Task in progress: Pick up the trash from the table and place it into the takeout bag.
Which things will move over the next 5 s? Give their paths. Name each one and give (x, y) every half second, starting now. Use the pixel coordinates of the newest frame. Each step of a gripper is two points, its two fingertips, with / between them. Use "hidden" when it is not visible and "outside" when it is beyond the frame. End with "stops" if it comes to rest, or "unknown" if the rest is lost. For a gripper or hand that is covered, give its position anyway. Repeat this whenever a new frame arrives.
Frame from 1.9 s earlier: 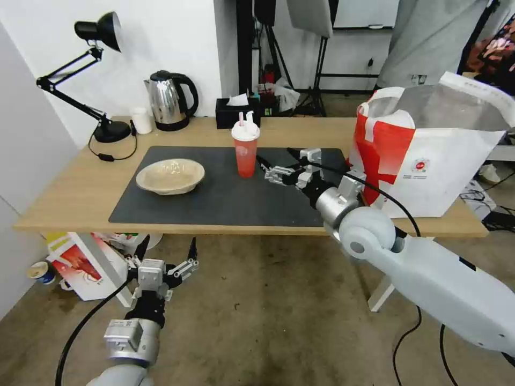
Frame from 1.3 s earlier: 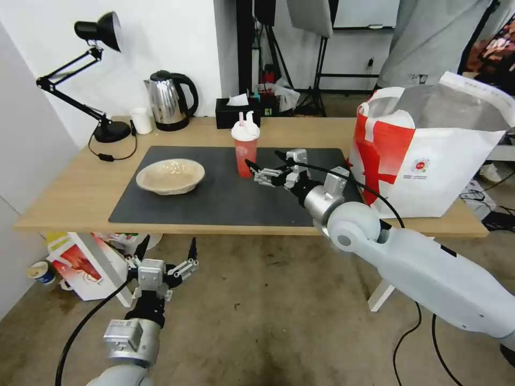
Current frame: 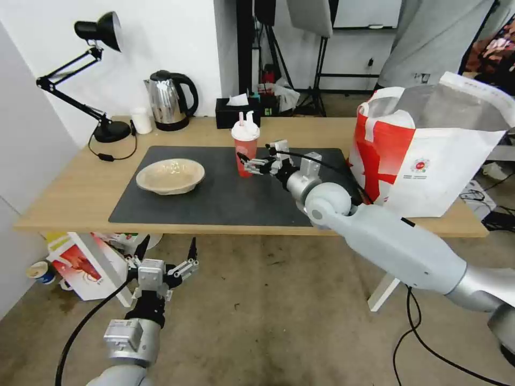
red drink cup with white lid and straw: (245, 149) (245, 149) (245, 149) (245, 149) (245, 148) (246, 148) (256, 143) (272, 134) (291, 121) (318, 94) (348, 68)
right gripper: (237, 153)/(266, 145) (239, 152)/(267, 145) (238, 153)/(264, 147) (238, 152)/(262, 146) (238, 150)/(258, 146) (240, 148)/(257, 147) (252, 142)/(268, 143) (270, 134)/(286, 133) (290, 122)/(308, 121) (315, 97)/(336, 97) (344, 72)/(367, 72)

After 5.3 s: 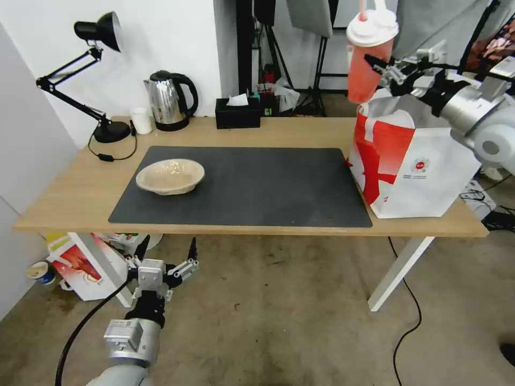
red drink cup with white lid and straw: (369, 51) (399, 48) (427, 62) (441, 69) (423, 92) (422, 120) hidden hidden hidden hidden hidden
right gripper: (365, 55)/(388, 56) (395, 51)/(418, 53) (424, 64)/(445, 66) (436, 68)/(458, 68) (416, 73)/(444, 64) (397, 78)/(440, 63) (368, 64)/(413, 49) (325, 69)/(372, 54) (331, 98)/(379, 90) (337, 126)/(385, 125) (366, 150)/(424, 154)

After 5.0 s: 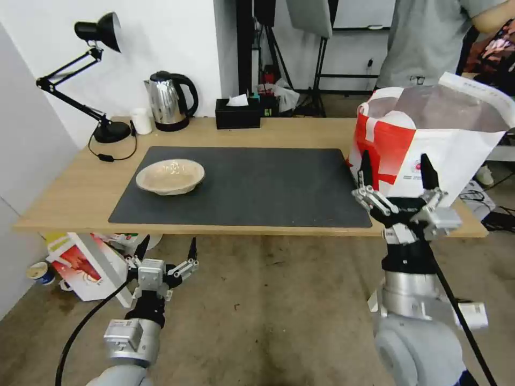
right gripper: (366, 150)/(424, 154) (364, 190)/(426, 192) (348, 205)/(408, 204) (342, 215)/(400, 213) (340, 222)/(397, 219) (339, 227)/(394, 224) (337, 231)/(391, 231) (338, 233)/(391, 233) stops

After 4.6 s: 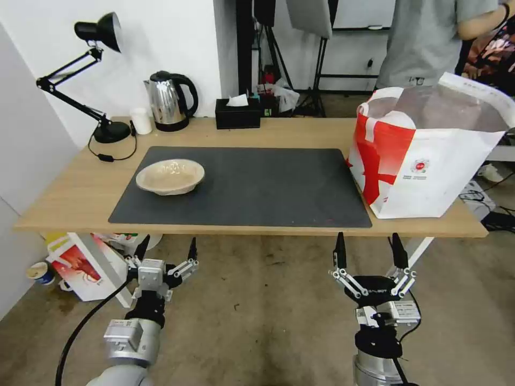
left gripper: (149, 235)/(194, 237) (145, 232)/(191, 234) (44, 180)/(109, 178) (7, 153)/(86, 156) (30, 140)/(101, 158) (53, 132)/(115, 159) (63, 114)/(117, 151) (76, 112)/(123, 152) (95, 130)/(131, 169) (104, 141)/(133, 180) (107, 135)/(131, 177)

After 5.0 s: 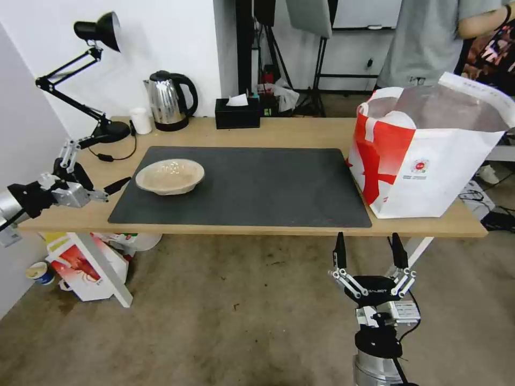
left gripper: (107, 135)/(131, 177) (117, 144)/(134, 185) (123, 151)/(136, 191) (126, 155)/(136, 194) (128, 157)/(138, 195) (132, 160)/(139, 197) (135, 167)/(140, 204) (136, 168)/(140, 203) (136, 166)/(140, 201) (137, 164)/(141, 199) (137, 163)/(141, 196)

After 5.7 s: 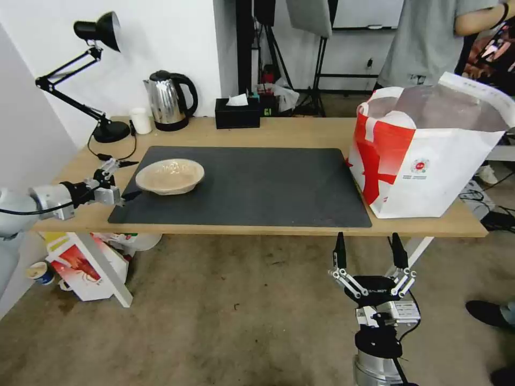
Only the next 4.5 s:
left gripper: (138, 162)/(142, 191) (145, 174)/(147, 186) (145, 180)/(146, 184) (144, 175)/(144, 184) (137, 168)/(139, 191) (139, 162)/(142, 194) (142, 162)/(146, 194) (146, 165)/(148, 194) (149, 171)/(150, 191) (152, 180)/(151, 185)

